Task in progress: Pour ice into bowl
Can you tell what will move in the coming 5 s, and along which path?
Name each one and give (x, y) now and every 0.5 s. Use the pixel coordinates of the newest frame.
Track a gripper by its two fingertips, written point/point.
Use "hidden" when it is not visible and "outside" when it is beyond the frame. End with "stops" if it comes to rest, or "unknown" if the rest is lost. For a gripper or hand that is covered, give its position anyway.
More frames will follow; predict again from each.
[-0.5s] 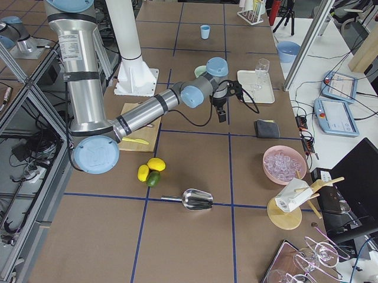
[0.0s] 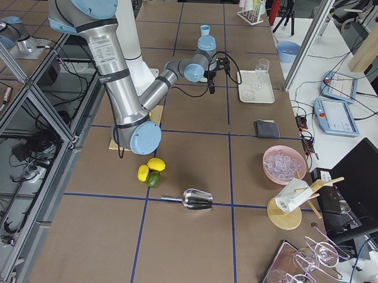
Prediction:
light green bowl: (204, 74) (204, 74) (204, 74) (204, 74) (207, 73) (211, 72) (213, 77) (211, 99) (208, 122) (207, 135) (206, 145)
robot's right gripper: (210, 82)/(212, 95) (212, 72)/(212, 82) (210, 72)/(210, 81) (207, 75)/(206, 83) (205, 80)/(205, 83) (207, 79)/(207, 80) (213, 79)/(213, 79) (214, 102)/(214, 103) (209, 136)/(209, 137) (208, 153)/(208, 153) (208, 158)/(208, 159)

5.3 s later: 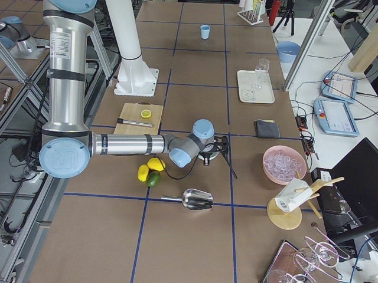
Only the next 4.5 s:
robot's right gripper: (207, 159)/(207, 160) (208, 154)/(209, 162) (215, 149)/(217, 165) (219, 172)/(223, 191) (210, 185)/(213, 207) (208, 186)/(210, 207) (201, 189)/(202, 210) (194, 192)/(195, 213) stops

